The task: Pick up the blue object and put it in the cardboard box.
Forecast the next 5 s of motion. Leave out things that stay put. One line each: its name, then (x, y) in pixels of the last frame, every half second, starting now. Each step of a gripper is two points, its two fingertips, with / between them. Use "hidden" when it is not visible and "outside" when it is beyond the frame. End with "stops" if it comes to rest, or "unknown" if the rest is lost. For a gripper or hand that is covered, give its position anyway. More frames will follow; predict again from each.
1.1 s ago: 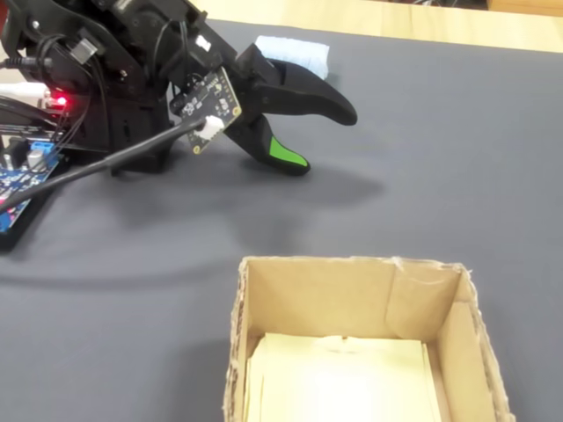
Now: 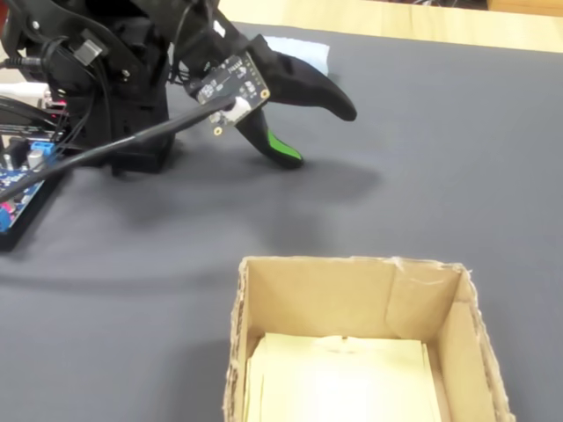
light blue cloth roll: (290, 62) (290, 62) (290, 62) (290, 62) (290, 62) (288, 64) (284, 68) (307, 64) (368, 47) (415, 109) (446, 179)
black gripper with green pads: (301, 164)/(354, 118) (281, 150)/(335, 107) (306, 117)/(355, 69) (296, 85)/(326, 37) (285, 77)/(306, 33) (279, 87)/(297, 47) (281, 94)/(297, 57) (302, 87)/(320, 55) (350, 71)/(380, 40) (389, 142)/(436, 110) (419, 204)/(478, 172)

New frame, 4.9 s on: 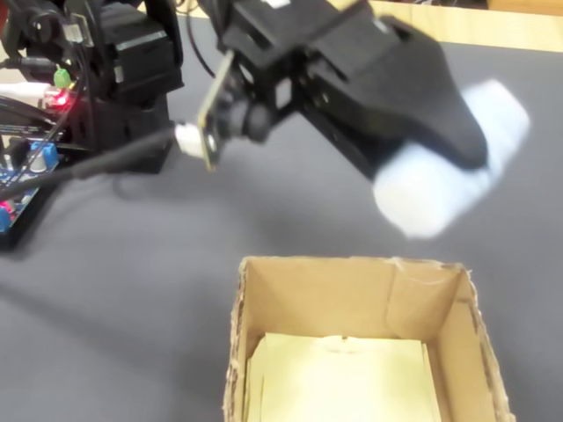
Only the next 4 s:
light blue cloth roll: (452, 158) (423, 264) (394, 369) (383, 411) stops
black gripper with green pads: (421, 199)/(480, 165) (413, 227)/(469, 198) (405, 254)/(458, 230) (423, 198)/(480, 151) (390, 143)/(441, 82) (350, 142)/(398, 82) (306, 178)/(354, 130) stops

